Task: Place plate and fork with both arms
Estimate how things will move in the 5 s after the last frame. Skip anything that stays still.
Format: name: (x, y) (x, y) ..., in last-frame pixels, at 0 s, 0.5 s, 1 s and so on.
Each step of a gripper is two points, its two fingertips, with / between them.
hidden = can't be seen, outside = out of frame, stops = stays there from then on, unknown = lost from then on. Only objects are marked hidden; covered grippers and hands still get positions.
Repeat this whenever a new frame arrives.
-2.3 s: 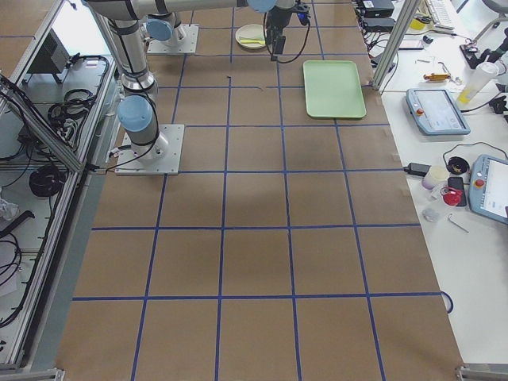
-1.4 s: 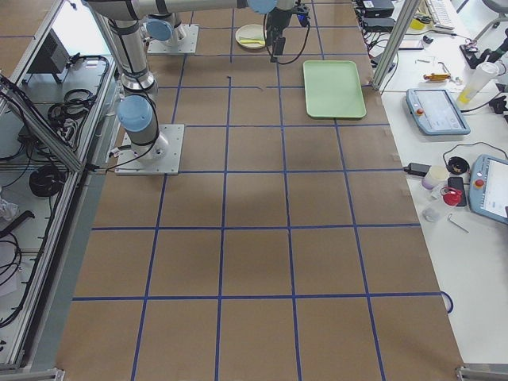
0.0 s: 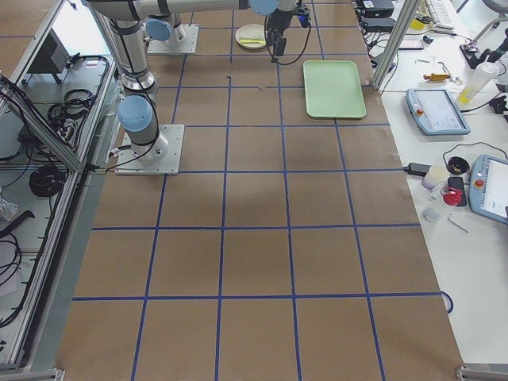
robot's left gripper: outside/(271, 7) outside/(274, 9) (278, 0)/(279, 10) (278, 4)/(279, 14) (277, 1)/(278, 12) outside/(279, 1) outside (253, 9)/(256, 16) (248, 18)/(249, 25) (249, 22)/(250, 28) (250, 27)/(250, 29)
robot's right gripper: (269, 47)/(273, 62) (269, 49)/(274, 64) (269, 49)/(274, 64) (268, 49)/(273, 64) (270, 53)/(275, 67) (275, 57)/(280, 72) (276, 58)/(280, 73) (274, 62)/(277, 76) stops

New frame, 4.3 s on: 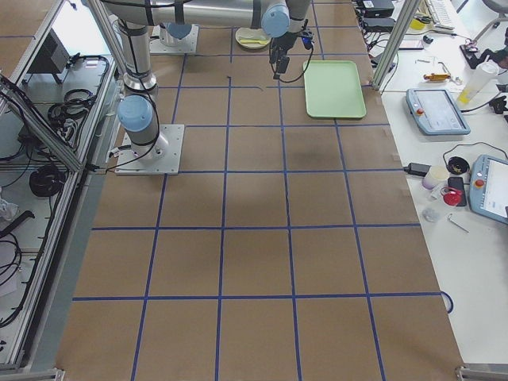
cream round plate: (253, 36) (255, 37) (256, 37) (262, 36) (270, 34) (283, 35) (303, 44) (321, 52) (326, 63) (330, 73) (330, 78)
yellow plastic fork: (253, 41) (255, 41) (256, 41) hidden hidden hidden hidden (322, 60) (326, 70) (330, 81) (330, 85)
pale green spoon: (250, 34) (251, 34) (253, 34) hidden hidden hidden hidden (316, 50) (321, 60) (325, 70) (325, 74)
robot's left gripper: (249, 20)/(249, 27) (250, 24)/(250, 29) (252, 26)/(252, 28) (262, 18)/(262, 18) (266, 17)/(266, 17) (278, 22)/(279, 22) (297, 34)/(297, 34) (314, 41)/(314, 41) (324, 54)/(324, 54) (324, 64)/(324, 64) (322, 67)/(322, 68)

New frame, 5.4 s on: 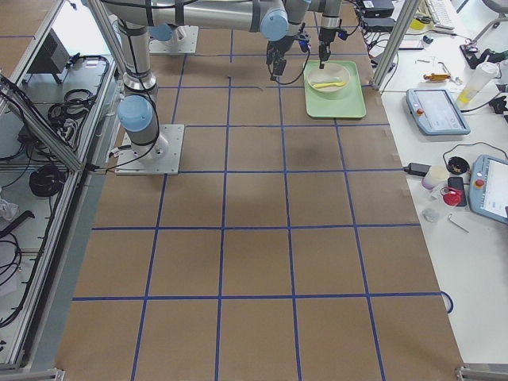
robot's left gripper: (321, 67)/(321, 68) (323, 61)/(326, 63) (311, 29)/(316, 36) (292, 2)/(294, 11) outside/(287, 6) outside/(284, 4) outside/(282, 7) outside/(282, 8) stops
robot's right gripper: (268, 65)/(272, 80) (270, 64)/(273, 79) (278, 62)/(281, 78) (295, 70)/(299, 85) (310, 68)/(312, 79) (317, 72)/(318, 82) (327, 74)/(328, 81) (329, 78)/(331, 85) (328, 82)/(329, 89) stops

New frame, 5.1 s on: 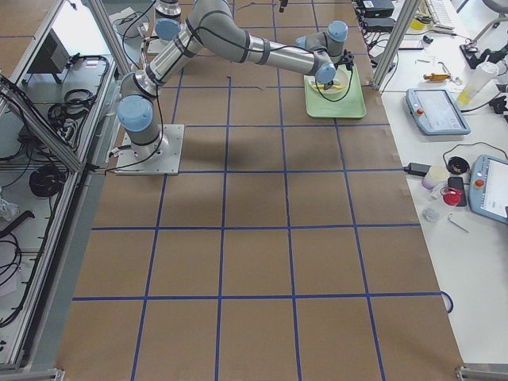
yellow plastic fork: (329, 86) (329, 86) (329, 86) (329, 87) (329, 87) (330, 82) (332, 78) (336, 76) (337, 85) (337, 96) (336, 99)
robot's right gripper: (324, 82)/(326, 89) (323, 82)/(324, 89) (324, 84)/(325, 90) (321, 85)/(323, 92) (321, 85)/(322, 92) (321, 87)/(322, 89) (323, 79)/(324, 81) (328, 78)/(328, 80) (326, 88)/(326, 90) (330, 97)/(330, 99) (328, 100)/(328, 102)

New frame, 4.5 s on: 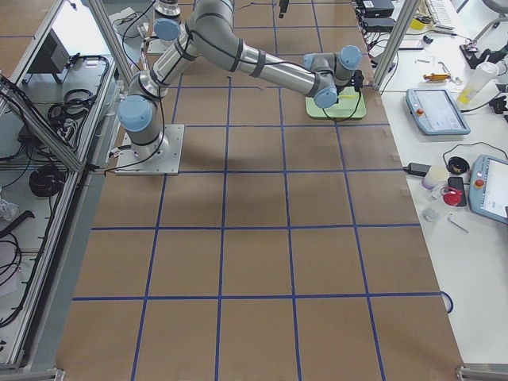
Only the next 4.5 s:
robot's left gripper: (280, 7)/(280, 17) (280, 8)/(280, 18) (281, 9)/(281, 19) (282, 5)/(282, 16) (277, 7)/(277, 18) (279, 2)/(281, 12) outside outside outside outside/(276, 5)
robot's right gripper: (330, 98)/(330, 99) (328, 100)/(328, 102) (326, 94)/(326, 104) (318, 86)/(319, 103) (308, 72)/(310, 88) (296, 65)/(299, 81) (287, 57)/(289, 73) (284, 56)/(287, 72) stops

